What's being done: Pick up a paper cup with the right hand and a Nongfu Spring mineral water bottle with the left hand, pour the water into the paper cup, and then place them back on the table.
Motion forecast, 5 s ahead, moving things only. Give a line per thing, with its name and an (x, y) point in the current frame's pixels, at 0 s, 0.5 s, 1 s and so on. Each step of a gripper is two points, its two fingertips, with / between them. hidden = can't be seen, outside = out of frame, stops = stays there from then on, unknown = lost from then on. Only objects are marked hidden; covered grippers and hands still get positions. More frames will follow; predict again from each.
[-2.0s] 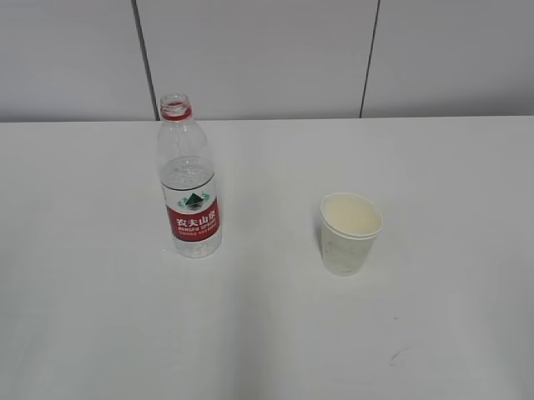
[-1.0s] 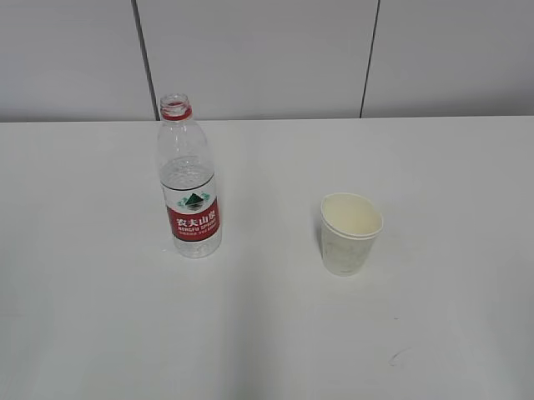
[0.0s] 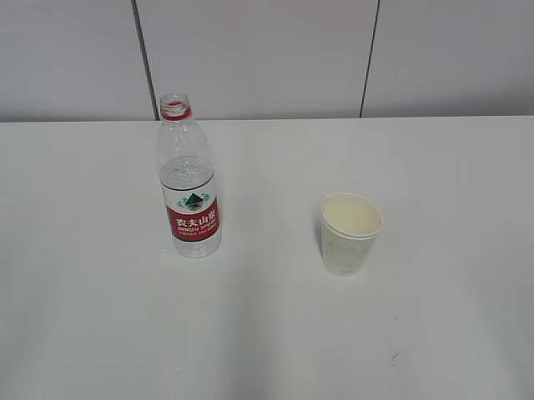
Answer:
robot's left gripper: outside outside outside outside outside/(47, 174) (48, 200)/(92, 215) (52, 199)/(95, 213) (52, 199)/(95, 213) (52, 198)/(95, 212) (62, 202)/(104, 216) (92, 208)/(130, 227)
robot's right gripper: outside outside outside (530, 180)/outside (451, 206)/(501, 184) (393, 264)/(429, 237) (363, 292)/(393, 267) (342, 258)/(370, 233) (333, 243)/(359, 218) (333, 262)/(357, 239) (334, 261)/(355, 241)

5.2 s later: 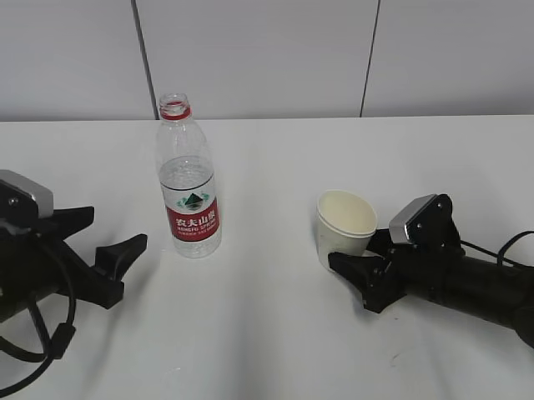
clear water bottle with red label: (189, 183) (189, 183) (192, 174) (192, 173) (190, 172) (189, 170) (189, 161) (191, 150) (192, 140) (193, 138) (197, 138)
white paper cup: (345, 230) (344, 231) (343, 229) (338, 228) (333, 215) (328, 223) (318, 222) (306, 219) (295, 216) (288, 220) (284, 227)
robot's left gripper: (98, 220)/(135, 239) (144, 210)/(178, 230) (171, 196)/(203, 214) (189, 181)/(220, 199) (188, 189)/(214, 204) (190, 189)/(211, 203) (180, 162)/(201, 182) (175, 142)/(193, 167) (183, 124)/(194, 153) (185, 119)/(193, 149) (186, 116)/(192, 146)
robot's right gripper: (334, 260)/(355, 241) (334, 261)/(354, 241) (332, 260)/(352, 240) (329, 258)/(348, 236) (323, 247)/(340, 221) (319, 257)/(334, 229) (301, 260)/(315, 231) (294, 249)/(307, 225) (292, 247)/(304, 223) (286, 248)/(297, 223) (285, 253)/(295, 228)

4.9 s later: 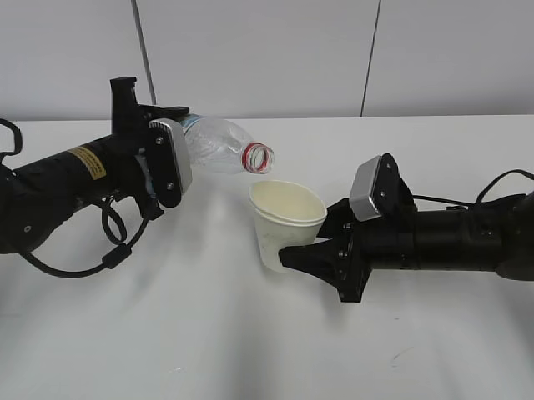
white paper cup: (286, 225) (271, 237) (272, 234) (272, 236) stops
robot's left gripper: (186, 116)/(192, 146) (188, 113)/(193, 143) (189, 113)/(192, 142) (190, 114)/(191, 142) (190, 114)/(191, 142) (190, 109)/(191, 137) (191, 109)/(191, 136) (191, 109)/(191, 136) (191, 105)/(192, 132) stops
robot's right gripper: (285, 252)/(295, 227) (275, 263)/(284, 237) stops

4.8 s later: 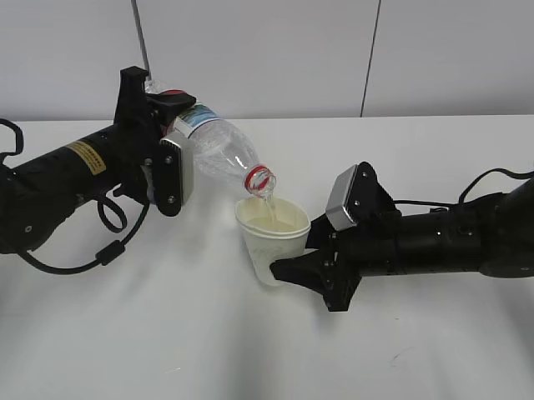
clear water bottle with red label: (204, 137) (203, 137) (193, 133) (183, 130) (173, 127) (183, 151) (189, 167) (190, 168) stops
white paper cup: (273, 240) (273, 239) (286, 216) (299, 194) (311, 171) (312, 181) (312, 192) (311, 200) stops
robot's left gripper: (191, 104)/(192, 131) (191, 104)/(192, 130) (190, 132)/(194, 159) (167, 133)/(188, 153) (170, 145)/(193, 157) (186, 167)/(208, 177) (193, 187)/(214, 197) (190, 187)/(218, 200) (168, 203)/(203, 219) (92, 196)/(134, 208) (28, 171)/(73, 179)
robot's right gripper: (276, 265)/(287, 240) (277, 265)/(287, 240) (276, 263)/(285, 236) (283, 222)/(297, 200) (304, 195)/(324, 180) (305, 207)/(325, 194) (305, 218)/(325, 205) (301, 226)/(330, 206) (327, 241)/(362, 223) (378, 221)/(418, 213) (407, 180)/(447, 177)

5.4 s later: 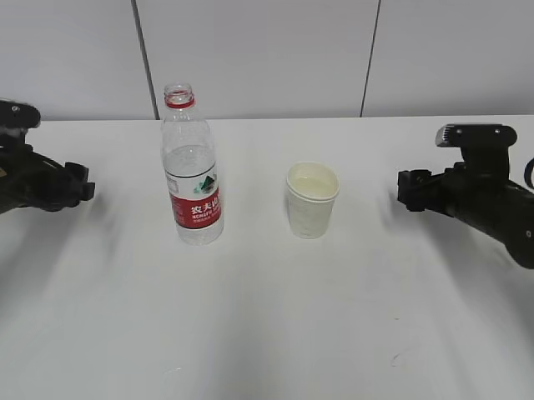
robot's left gripper: (34, 164)/(78, 172) (41, 179)/(82, 186) outside/(30, 201) outside outside outside outside stops
robot's right gripper: (407, 180)/(446, 178) (414, 191)/(455, 189) (428, 189)/(471, 186) (446, 187)/(491, 181) (473, 188)/(523, 182) outside outside outside outside stops

